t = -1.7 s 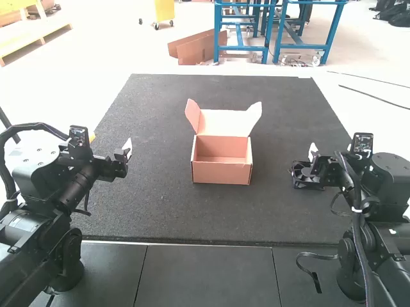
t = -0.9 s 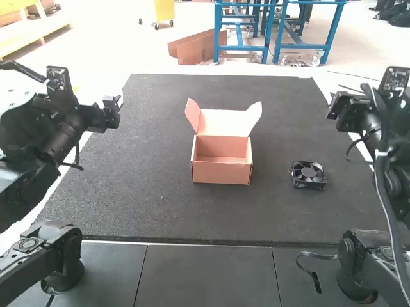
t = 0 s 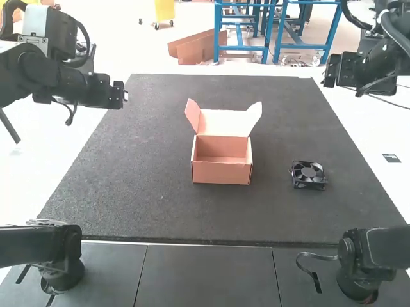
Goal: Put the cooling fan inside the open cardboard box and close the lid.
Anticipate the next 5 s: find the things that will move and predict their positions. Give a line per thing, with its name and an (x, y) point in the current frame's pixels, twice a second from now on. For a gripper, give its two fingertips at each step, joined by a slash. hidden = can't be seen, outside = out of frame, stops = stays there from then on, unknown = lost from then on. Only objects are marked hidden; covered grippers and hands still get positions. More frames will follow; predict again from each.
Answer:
black cooling fan: (309, 175) (309, 175) (309, 175) (309, 175) (309, 175) (309, 175) (309, 175) (308, 175) (309, 176) (311, 171) (308, 137)
robot's left gripper: (88, 97)/(124, 98) (111, 88)/(146, 91) (112, 89)/(146, 92) (115, 99)/(148, 102) (111, 98)/(145, 102) (108, 104)/(142, 107) stops
robot's right gripper: (327, 84)/(366, 86) (322, 93)/(358, 98) (321, 123)/(355, 127) (321, 147)/(354, 151) (324, 162)/(357, 165) (325, 167)/(357, 170) (323, 172)/(354, 175) (324, 173)/(355, 174) (326, 180)/(344, 181) (329, 180)/(329, 180) (336, 138)/(336, 138)

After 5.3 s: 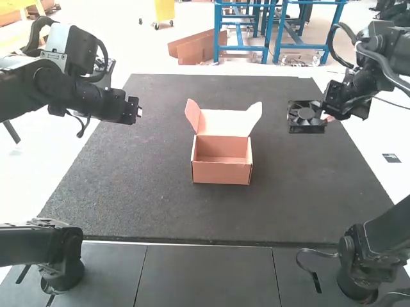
black cooling fan: (306, 116) (256, 103) (231, 116) (221, 124) (222, 143) (219, 151) (216, 159) (213, 167) stops
robot's left gripper: (105, 109)/(139, 113) (104, 109)/(138, 113) (104, 109)/(138, 113) (104, 110)/(139, 113) (100, 109)/(135, 112) (94, 109)/(130, 111) (94, 109)/(130, 112) (96, 107)/(131, 109) (104, 112)/(137, 114) (116, 110)/(147, 113) (127, 102)/(156, 105)
robot's right gripper: (327, 120)/(327, 120) (277, 105)/(277, 105) (250, 118)/(250, 118) (239, 126)/(239, 126) (238, 144)/(238, 144) (231, 150)/(236, 151) (222, 129)/(240, 134) (239, 96)/(267, 97) (253, 97)/(282, 97) (253, 104)/(280, 104) (252, 106)/(278, 106)

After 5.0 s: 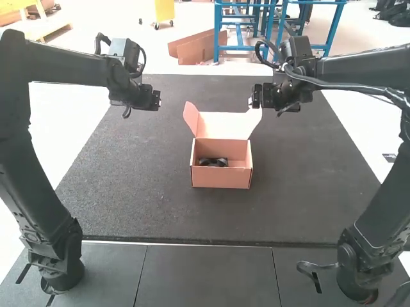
robot's left gripper: (127, 102)/(156, 105) (151, 106)/(177, 109) (154, 101)/(181, 103) (160, 103)/(186, 106) (160, 104)/(186, 106) (161, 106)/(187, 108) (165, 105)/(191, 107) (163, 109)/(190, 111) (163, 107)/(190, 108) (167, 115)/(193, 117) (165, 115)/(192, 117)
robot's right gripper: (252, 106)/(278, 106) (253, 103)/(278, 104) (250, 107)/(274, 109) (252, 105)/(268, 108) (257, 107)/(261, 108) (258, 108)/(258, 108) (257, 107)/(257, 107) (255, 109)/(255, 109) (255, 113)/(255, 113) (254, 116)/(254, 116) (253, 125)/(253, 125)

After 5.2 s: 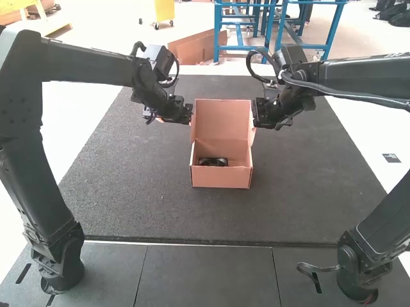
cardboard box with hinged lid: (222, 143) (222, 145) (222, 146) (222, 150) (224, 153) (224, 153) (224, 153) (224, 155) (224, 161) stops
robot's left gripper: (164, 120)/(191, 122) (166, 120)/(193, 122) (165, 128)/(192, 130) (172, 130)/(199, 132) (165, 149)/(191, 153) (150, 123)/(178, 128) (165, 96)/(193, 101) (187, 102)/(214, 109) (188, 122)/(214, 130) (192, 143)/(217, 154) (191, 153)/(216, 163)
robot's right gripper: (254, 127)/(254, 127) (253, 135)/(253, 135) (253, 140)/(253, 140) (253, 144)/(253, 144) (254, 155)/(255, 155) (244, 145)/(270, 144) (279, 133)/(310, 127) (289, 145)/(321, 140) (284, 139)/(315, 137) (289, 141)/(321, 140) (289, 142)/(321, 141)

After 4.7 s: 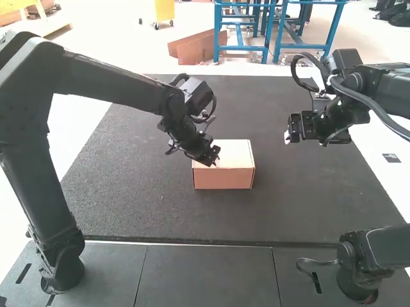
robot's left gripper: (191, 154)/(216, 164) (195, 117)/(222, 125) (165, 63)/(195, 65) (140, 54)/(173, 55) (107, 81)/(142, 82) (98, 103)/(134, 106) (93, 119)/(129, 123) (94, 131)/(130, 136) (97, 139)/(132, 143) stops
robot's right gripper: (289, 142)/(321, 140) (289, 142)/(321, 141) (282, 103)/(313, 103) (292, 86)/(323, 87) (294, 91)/(326, 92) (305, 106)/(337, 109) (306, 126)/(338, 129) (313, 134)/(346, 137) (321, 134)/(356, 139) (331, 138)/(367, 143) (323, 148)/(359, 151)

